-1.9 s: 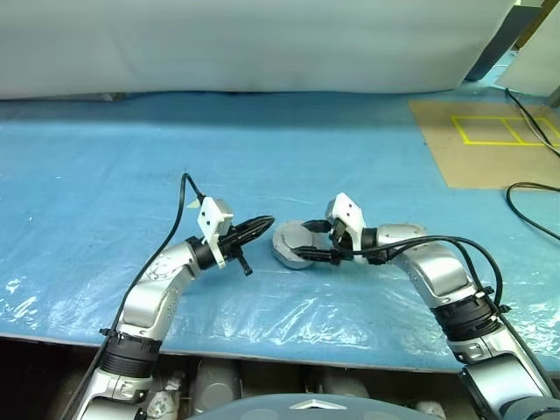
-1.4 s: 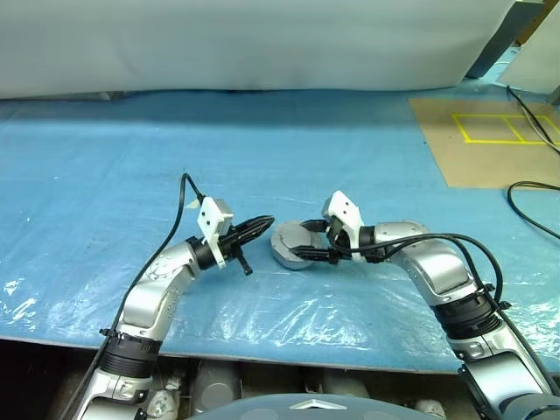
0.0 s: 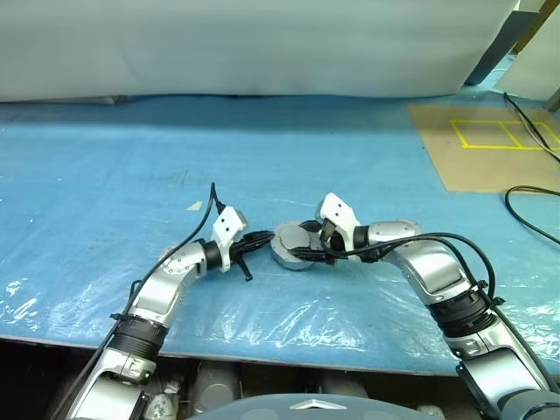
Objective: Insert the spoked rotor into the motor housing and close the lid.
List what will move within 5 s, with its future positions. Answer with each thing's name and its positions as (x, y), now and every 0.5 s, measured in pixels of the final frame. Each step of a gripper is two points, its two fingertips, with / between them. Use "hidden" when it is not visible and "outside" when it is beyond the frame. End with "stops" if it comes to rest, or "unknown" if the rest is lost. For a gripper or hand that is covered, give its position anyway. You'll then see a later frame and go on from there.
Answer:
round silver lid: (295, 242) (296, 244) (300, 246) (307, 248) (306, 248) (304, 246) stops
round metal motor housing: (295, 249) (296, 250) (300, 252) (307, 254) (306, 254) (304, 252) stops
left gripper: (275, 235)/(273, 233) (282, 241)/(280, 238) (285, 246)/(283, 243) (289, 247)/(286, 244) (284, 245)/(282, 242) (272, 237)/(271, 234) (272, 237)/(270, 234) (288, 245)/(285, 241) stops
right gripper: (289, 251)/(298, 225) (289, 252)/(300, 225) (290, 253)/(307, 223) (294, 249)/(311, 220) (293, 251)/(310, 221) (293, 249)/(309, 219) (311, 253)/(322, 236) (331, 259)/(338, 262) (321, 255)/(328, 259) (311, 251)/(318, 257) (306, 250)/(312, 256)

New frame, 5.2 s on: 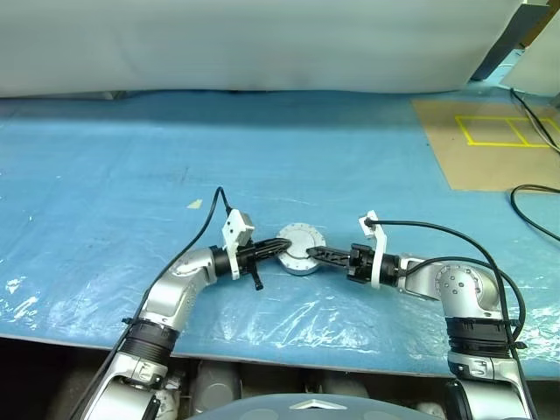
round silver lid: (300, 246) (293, 245) (284, 241) (272, 218) (260, 196) (257, 198) (254, 200) (256, 200) (259, 200) (262, 200) (195, 179)
round metal motor housing: (300, 251) (293, 249) (284, 245) (272, 222) (260, 199) (257, 202) (254, 204) (256, 205) (259, 204) (262, 204) (196, 184)
left gripper: (292, 243)/(290, 240) (291, 238)/(289, 235) (254, 213)/(251, 212) (239, 208)/(238, 214) (226, 206)/(231, 218) (236, 200)/(238, 215) (246, 194)/(245, 213) (250, 193)/(247, 212) (252, 193)/(249, 211) (255, 193)/(251, 211) (190, 173)/(192, 188)
right gripper: (306, 251)/(312, 257) (305, 248)/(309, 255) (297, 242)/(301, 250) (286, 220)/(290, 227) (277, 198)/(281, 206) (273, 199)/(278, 207) (269, 200)/(275, 208) (268, 200)/(274, 209) (267, 200)/(273, 210) (266, 199)/(273, 211) (267, 203)/(279, 215)

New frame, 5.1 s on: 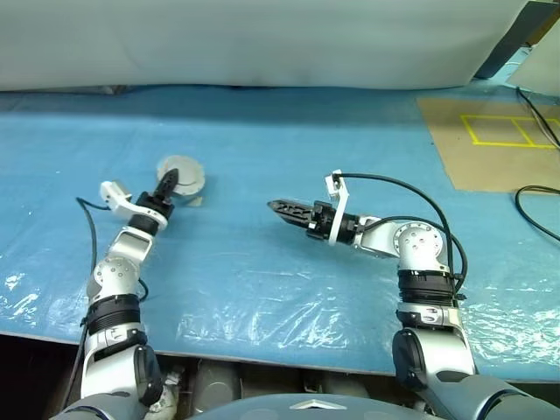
round silver lid: (181, 175) (171, 183) (161, 184) (158, 187) stops
round metal motor housing: (182, 180) (172, 187) (162, 190) (159, 192) stops
left gripper: (176, 169)/(179, 184) (173, 178)/(171, 191) (203, 190)/(186, 193) (235, 202)/(216, 194) (263, 213)/(242, 194) (257, 206)/(233, 192) (251, 200)/(225, 190) (254, 207)/(228, 194) (261, 199)/(236, 188) (262, 202)/(237, 191) (263, 204)/(239, 192)
right gripper: (267, 203)/(280, 215) (266, 209)/(280, 220) (279, 210)/(296, 215) (296, 209)/(316, 206) (312, 205)/(335, 197) (314, 203)/(338, 195) (316, 201)/(341, 192) (309, 199)/(335, 191) stops

